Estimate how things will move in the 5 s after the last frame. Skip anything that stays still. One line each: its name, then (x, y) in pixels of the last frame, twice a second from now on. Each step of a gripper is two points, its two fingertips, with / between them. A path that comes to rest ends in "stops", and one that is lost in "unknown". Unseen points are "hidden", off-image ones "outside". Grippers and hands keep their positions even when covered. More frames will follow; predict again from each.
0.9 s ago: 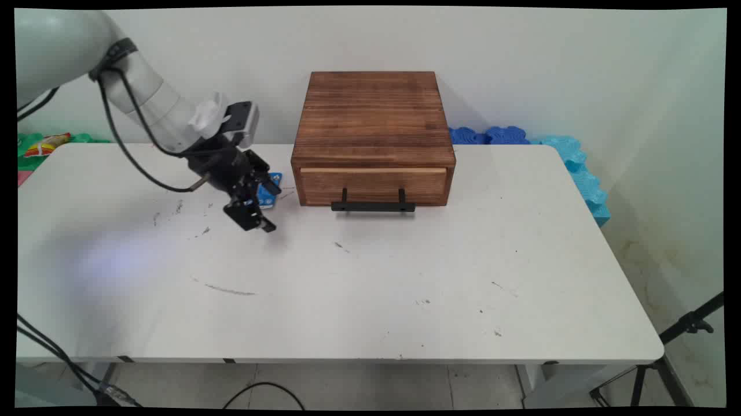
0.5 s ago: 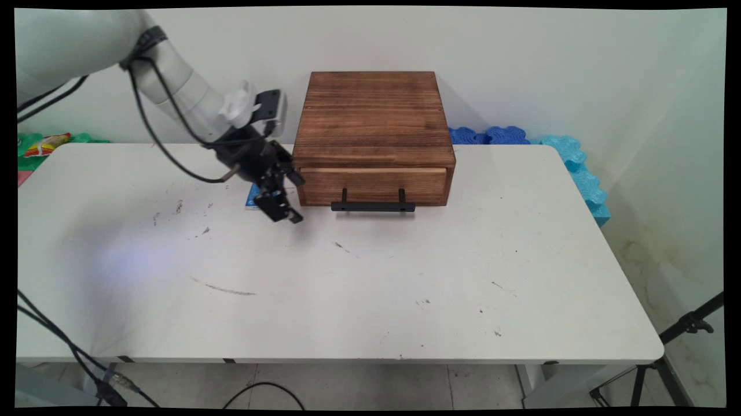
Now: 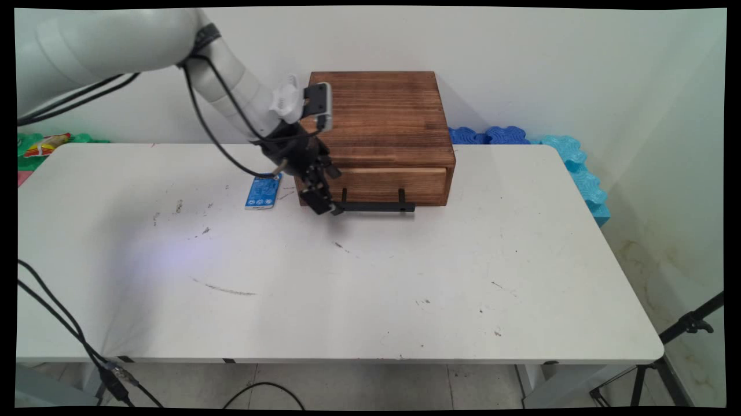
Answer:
wooden drawer with black handle: (374, 144) (374, 144) (374, 144) (374, 145) (374, 145) (374, 148) (374, 157) (374, 166) (374, 176) (374, 190) (374, 205)
small blue packet: hidden hidden hidden hidden hidden hidden hidden (380, 184) (381, 192) (383, 207) (384, 224)
green and orange toy: hidden hidden hidden hidden hidden hidden hidden hidden (370, 168) (370, 175) (370, 189)
black robot gripper: (338, 176)/(339, 213) (355, 184)/(357, 221) (370, 192)/(372, 229) (373, 198)/(376, 235) (376, 205)/(380, 242) (378, 213)/(384, 250) (378, 223)/(384, 262) (378, 234)/(385, 274) (378, 248)/(384, 290) (376, 265)/(382, 309) (373, 284)/(379, 332)

